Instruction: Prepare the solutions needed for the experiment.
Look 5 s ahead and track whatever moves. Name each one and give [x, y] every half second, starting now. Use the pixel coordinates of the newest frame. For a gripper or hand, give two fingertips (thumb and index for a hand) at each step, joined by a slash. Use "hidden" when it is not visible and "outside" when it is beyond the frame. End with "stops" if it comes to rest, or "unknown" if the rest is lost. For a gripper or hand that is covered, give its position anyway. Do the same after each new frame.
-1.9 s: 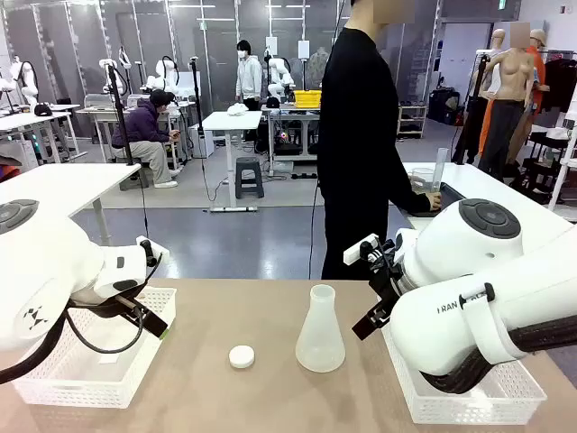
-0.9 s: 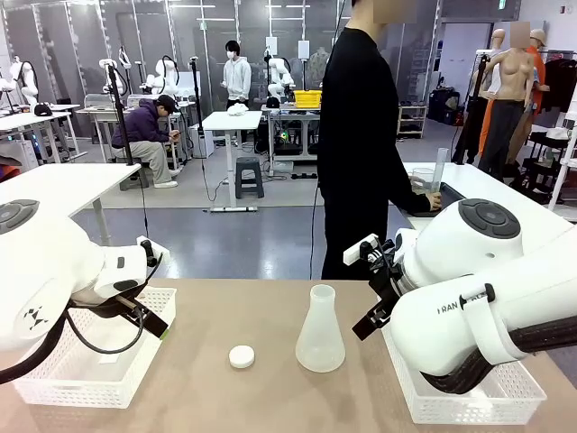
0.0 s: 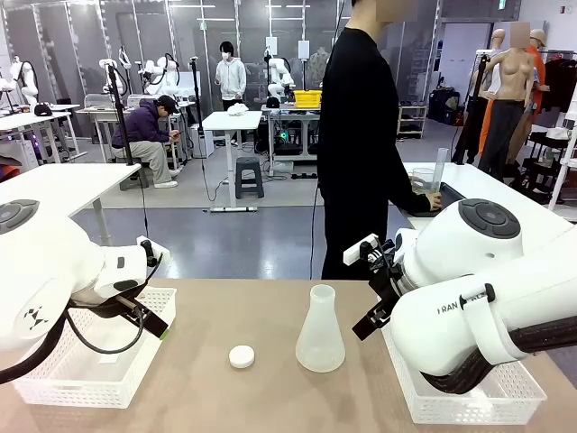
plastic graduated cylinder: [438, 176] [438, 176] hidden hidden [438, 176] hidden hidden [299, 179] [255, 184] [244, 197] [249, 213]
clear plastic beaker: [422, 184] [422, 184] hidden hidden hidden [407, 157] [388, 168] [356, 187] [311, 194] [302, 207] [312, 226]
hand on the left: [438, 194]/[440, 199] [438, 194]/[440, 199] [438, 194]/[440, 199] [438, 194]/[440, 199] [437, 193]/[439, 199] [406, 186]/[407, 192] [357, 183]/[358, 190] [301, 184]/[302, 191] [261, 189]/[261, 196] [252, 200]/[252, 210] [257, 221]/[257, 231]
hand on the right: [417, 179]/[423, 183] [417, 179]/[423, 183] outside outside outside outside outside [357, 169]/[363, 172] [316, 175]/[322, 179] [310, 185]/[317, 190] [321, 200]/[328, 207]
robot's left gripper: [164, 335]/[135, 314] [163, 313]/[134, 293] [159, 270]/[128, 251] [160, 271]/[129, 252] [190, 262]/[165, 258] [190, 258]/[167, 257] [190, 243]/[172, 256] [181, 227]/[178, 252] [147, 207]/[155, 244] stops
robot's right gripper: [389, 311]/[359, 334] [399, 275]/[367, 296] [414, 216]/[376, 239] [413, 217]/[375, 239] [397, 243]/[361, 257] [388, 249]/[352, 257] [375, 259]/[340, 254] [372, 263]/[347, 237] [385, 248]/[378, 207] [387, 245]/[388, 201] [388, 245]/[389, 201]

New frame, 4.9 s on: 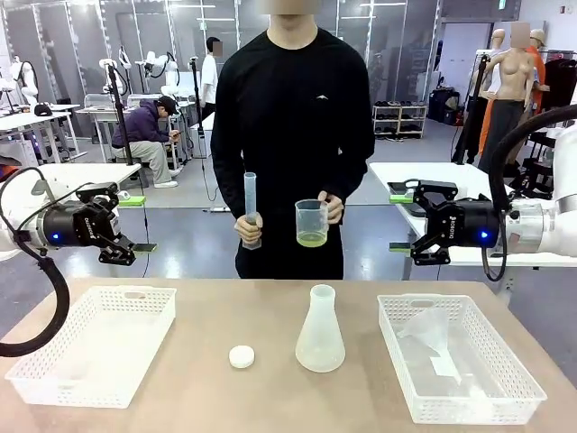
plastic graduated cylinder: [252, 211] [240, 221] [233, 228] [225, 234] [220, 237] [226, 236] [233, 235] [234, 236] [238, 238] stops
clear plastic beaker: [312, 224] [311, 233] [306, 238] [302, 238] [302, 239] [303, 244] [304, 248] [305, 249] [309, 249] stops
hand on the left: [260, 218]/[260, 229] [249, 229]/[247, 239] [243, 237]/[240, 247] [235, 243]/[232, 253] [231, 246]/[228, 256] [237, 247]/[235, 256] [243, 246]/[241, 255] [244, 247]/[242, 256] [249, 248]/[245, 257] stops
hand on the right: [321, 198]/[328, 206] [321, 208]/[328, 215] [316, 212]/[323, 218] [309, 211]/[317, 216] [307, 212]/[315, 216] [310, 216]/[318, 221] [314, 220]/[322, 226] [315, 221]/[323, 226] [318, 221]/[326, 226] stops
robot's right gripper: [388, 245]/[389, 201] [388, 245]/[388, 201] [390, 250]/[372, 227] [413, 254]/[393, 248] [415, 268]/[403, 271] [420, 290]/[427, 308] [433, 292]/[441, 311] [432, 293]/[440, 312] [424, 297]/[436, 318] [422, 303]/[437, 324] [428, 313]/[440, 330]

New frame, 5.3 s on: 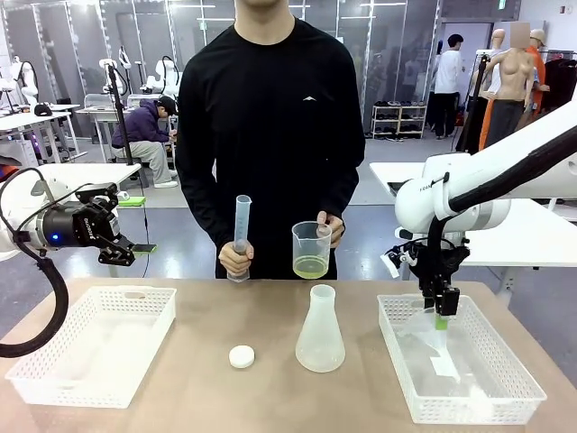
translucent plastic funnel: [431, 337] [429, 332] [431, 325] [434, 297] [440, 250] [443, 250] [445, 249] [445, 248] [384, 231] [339, 225] [329, 225]
robot's right gripper: [430, 317]/[438, 328] [435, 314]/[438, 317] [443, 311]/[443, 311] [443, 278]/[444, 279] [452, 239]/[453, 240] [464, 240]/[465, 241] [462, 236]/[463, 238] [461, 236]/[461, 237] [398, 214]/[398, 215] [351, 224]/[352, 226] [347, 219]/[348, 221]

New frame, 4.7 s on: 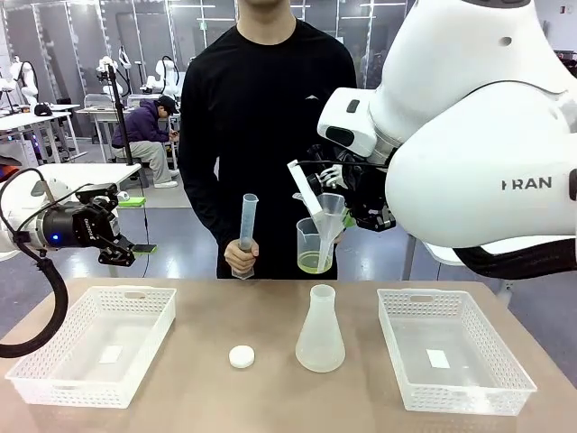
translucent plastic funnel: [327, 225] [331, 225] [334, 226] [331, 237] [327, 250] [324, 262] [324, 270] [324, 278] [324, 285] stops
robot's right gripper: [347, 220]/[347, 222] [347, 219]/[348, 221] [352, 220]/[353, 222] [353, 238]/[354, 240] [345, 247]/[346, 249] [339, 259]/[340, 261] [341, 266]/[342, 267] [342, 271]/[343, 272] [341, 275]/[342, 277] [333, 270]/[344, 289] [330, 263]/[351, 299]

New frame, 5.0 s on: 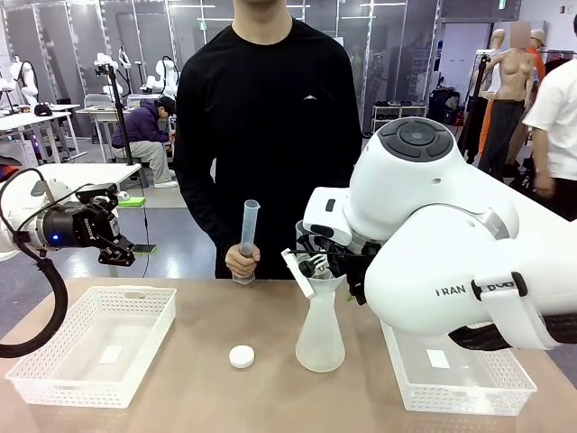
plastic graduated cylinder: [247, 242] [248, 242] [249, 243] [251, 245] [251, 239] [255, 235] [263, 234] [264, 234] [265, 230] [264, 228] [263, 226]
clear plastic beaker: [314, 248] [315, 248] [315, 248] [316, 250] [337, 240] [349, 233] [350, 232] [351, 232] stops
hand on the left: [258, 253]/[253, 261] [259, 253]/[254, 261] [259, 253]/[254, 262] [261, 255]/[257, 263] [252, 240]/[249, 257] [249, 229]/[247, 249] [255, 225]/[253, 244] [258, 221]/[254, 242] [258, 218]/[253, 239] [258, 215]/[253, 237] [258, 213]/[252, 235]
hand on the right: [323, 220]/[331, 226] [324, 220]/[332, 226] [324, 220]/[332, 226] [325, 221]/[334, 226] [342, 209]/[349, 215] [352, 199]/[360, 207] [350, 198]/[361, 205] [345, 200]/[357, 204] [342, 199]/[355, 201] [339, 200]/[351, 202] [337, 202]/[348, 203]
robot's right gripper: [330, 263]/[351, 299] [330, 264]/[351, 299] [330, 264]/[351, 299] [332, 259]/[352, 295] [374, 225]/[379, 256] [411, 242]/[406, 257] [397, 239]/[392, 255] [420, 246]/[408, 245] [440, 271]/[429, 250] [436, 277]/[431, 247] [429, 284]/[428, 250]

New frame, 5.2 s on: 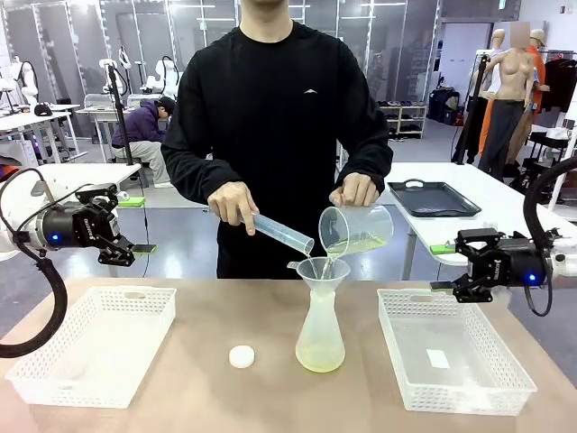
plastic graduated cylinder: [262, 225] [264, 224] [266, 223] [267, 222] [267, 222] [267, 222] [250, 228] [235, 228] [235, 231] [279, 221] [377, 236]
clear plastic beaker: [355, 231] [355, 231] [354, 230] [354, 229] [354, 227] [354, 225] [344, 243] [336, 244] [326, 242] [367, 244] [441, 283]
hand on the left: [258, 212]/[252, 234] [260, 210]/[253, 232] [261, 209]/[254, 231] [262, 208]/[256, 231] [261, 210]/[257, 233] [261, 212]/[258, 235] [252, 231]/[250, 244] [244, 236]/[241, 243] [246, 239]/[242, 245] [282, 226]/[287, 231] [381, 235]/[387, 244]
hand on the right: [335, 202]/[347, 203] [330, 205]/[340, 205] [324, 208]/[333, 207] [324, 206]/[333, 206] [335, 199]/[345, 202] [345, 192]/[357, 197] [345, 214]/[353, 221] [336, 216]/[343, 221] [332, 215]/[338, 222] [368, 216]/[375, 219] [436, 253]/[447, 258]
robot's right gripper: [430, 286]/[430, 251] [430, 285]/[430, 251] [430, 285]/[430, 251] [430, 285]/[430, 251] [430, 285]/[430, 251] [430, 285]/[430, 251] [430, 285]/[430, 251] [430, 285]/[430, 251] [432, 274]/[431, 241] [413, 256]/[396, 230] [405, 256]/[376, 237]

